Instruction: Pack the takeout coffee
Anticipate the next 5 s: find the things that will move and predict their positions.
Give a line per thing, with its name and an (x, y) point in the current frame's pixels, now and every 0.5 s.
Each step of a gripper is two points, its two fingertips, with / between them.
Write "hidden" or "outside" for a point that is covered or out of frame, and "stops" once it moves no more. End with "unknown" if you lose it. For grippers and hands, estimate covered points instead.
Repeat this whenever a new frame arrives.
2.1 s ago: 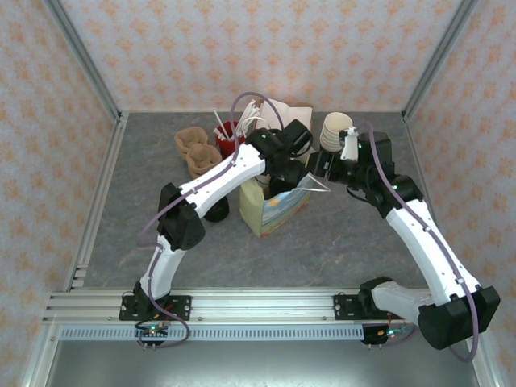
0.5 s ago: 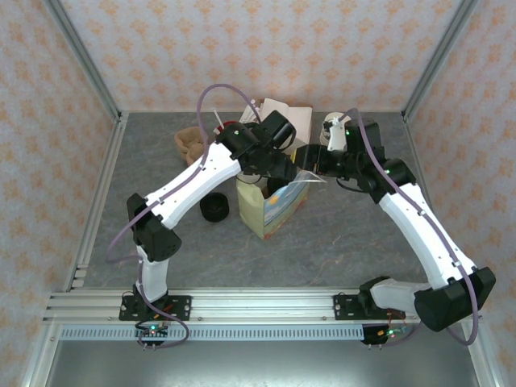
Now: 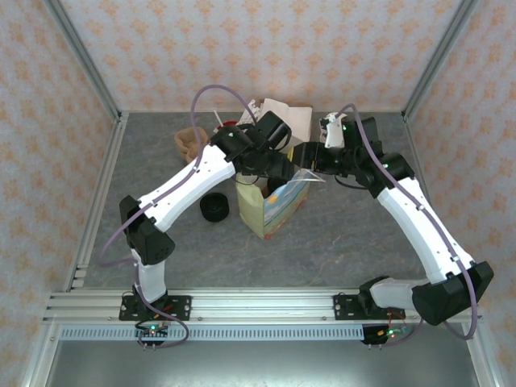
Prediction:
colorful paper bag: (275, 189) (275, 189) (275, 189) (276, 189) (276, 189) (272, 199) (269, 210) stops
coffee cup with black lid: (280, 186) (280, 186) (280, 186) (282, 186) (281, 187) (278, 197) (275, 205) (274, 207) stops
brown pulp cup carrier: (273, 197) (273, 197) (273, 197) (274, 197) (274, 198) (271, 208) (270, 218) (270, 220) (269, 219) hidden hidden
robot's left gripper: (260, 168)/(287, 170) (258, 167)/(284, 169) (254, 153)/(281, 154) (238, 131)/(268, 131) (219, 128)/(250, 126) (219, 131)/(249, 129) (239, 132)/(263, 135) (276, 174)/(288, 179) (271, 191)/(281, 194) (268, 191)/(278, 194) (268, 193)/(276, 195)
robot's right gripper: (293, 156)/(306, 158) (298, 152)/(312, 155) (313, 149)/(328, 156) (308, 162)/(323, 168) (309, 167)/(310, 167) (303, 176)/(303, 176) (299, 181)/(299, 181) (298, 178)/(298, 178) (297, 177)/(297, 177) (300, 173)/(308, 170) (307, 168)/(316, 165)

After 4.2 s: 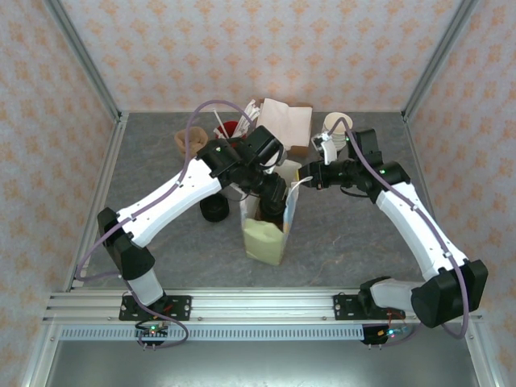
robot's left gripper: (269, 191)/(280, 194) (267, 190)/(276, 193) (270, 194)/(279, 196) (271, 195)/(280, 197) (275, 194)/(283, 197) (274, 183)/(288, 188) (262, 156)/(285, 161) (231, 145)/(262, 154) (239, 175)/(263, 184) (256, 188)/(274, 191) (246, 177)/(273, 178)
robot's right gripper: (296, 175)/(300, 174) (304, 171)/(313, 168) (308, 167)/(317, 165) (310, 166)/(320, 164) (312, 168)/(322, 165) (313, 167)/(325, 165) (318, 149)/(337, 151) (320, 146)/(338, 158) (312, 149)/(331, 160) (308, 150)/(327, 161) (309, 142)/(328, 152)

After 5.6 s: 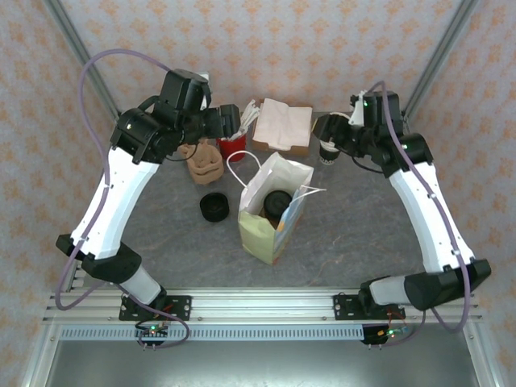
white wrapped straw: hidden (223, 130) (223, 130) (224, 130) (224, 119) (226, 114) (229, 146) (228, 164) (223, 141) (254, 177) hidden
robot's left gripper: (204, 119)/(233, 116) (191, 115)/(216, 111) (208, 108)/(224, 105) (212, 110)/(221, 108) (210, 98)/(210, 98) (205, 83)/(206, 83) (228, 132)/(229, 133) (231, 143)/(231, 143) (216, 127)/(216, 127) (254, 169)/(254, 169) (244, 169)/(262, 183)
robot's right gripper: (316, 129)/(332, 137) (289, 107)/(305, 113) (290, 94)/(308, 100) (289, 102)/(306, 107) (290, 105)/(307, 109) (289, 101)/(305, 103) (282, 109)/(297, 110) (277, 116)/(292, 116) (275, 115)/(291, 115) (274, 118)/(292, 118) (273, 126)/(297, 125)

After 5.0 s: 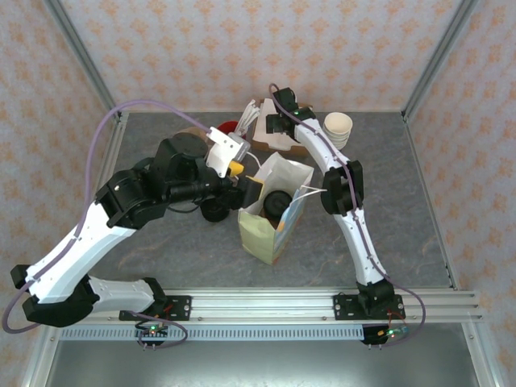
white paper napkin: (285, 125) (284, 125) (284, 126) (283, 126) (282, 102) (270, 117) (256, 143) (251, 173) (271, 178) (279, 178) (279, 182)
robot's left gripper: (243, 168)/(262, 183) (236, 167)/(257, 182) (231, 166)/(252, 181) (228, 165)/(251, 181) (225, 167)/(248, 182) (204, 157)/(235, 167) (193, 154)/(226, 155) (192, 165)/(224, 167) (191, 167)/(223, 169) (190, 170)/(222, 172) (189, 172)/(220, 174)
robot's right gripper: (273, 126)/(297, 125) (273, 131)/(297, 130) (275, 133)/(293, 132) (278, 131)/(284, 131) (281, 107)/(281, 107) (292, 65)/(292, 65) (283, 100)/(283, 100) (257, 175)/(257, 176) (283, 181)/(283, 181) (287, 187)/(288, 188) (277, 184)/(288, 191)

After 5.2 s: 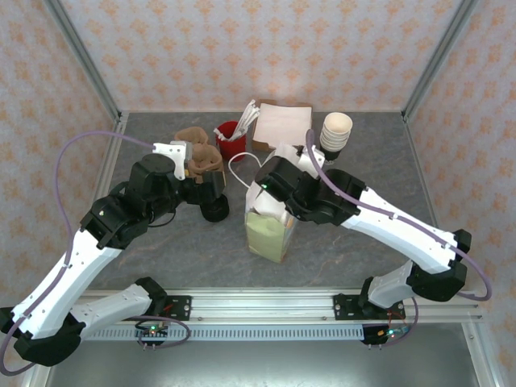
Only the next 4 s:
white paper napkin: (279, 185) (285, 193) (286, 196) (283, 196) stops
robot's left gripper: (188, 172)/(220, 174) (188, 172)/(219, 173) (189, 171)/(220, 173) (189, 174)/(220, 175) (168, 153)/(205, 154) (128, 174)/(163, 166) (136, 192)/(165, 183) (149, 186)/(177, 181) (151, 182)/(179, 177)
robot's right gripper: (275, 173)/(290, 182) (281, 161)/(294, 168) (281, 163)/(294, 169) (269, 171)/(282, 176) (285, 134)/(303, 141) (375, 150)/(401, 167) (363, 180)/(390, 192) (347, 184)/(375, 189) (349, 178)/(376, 184)

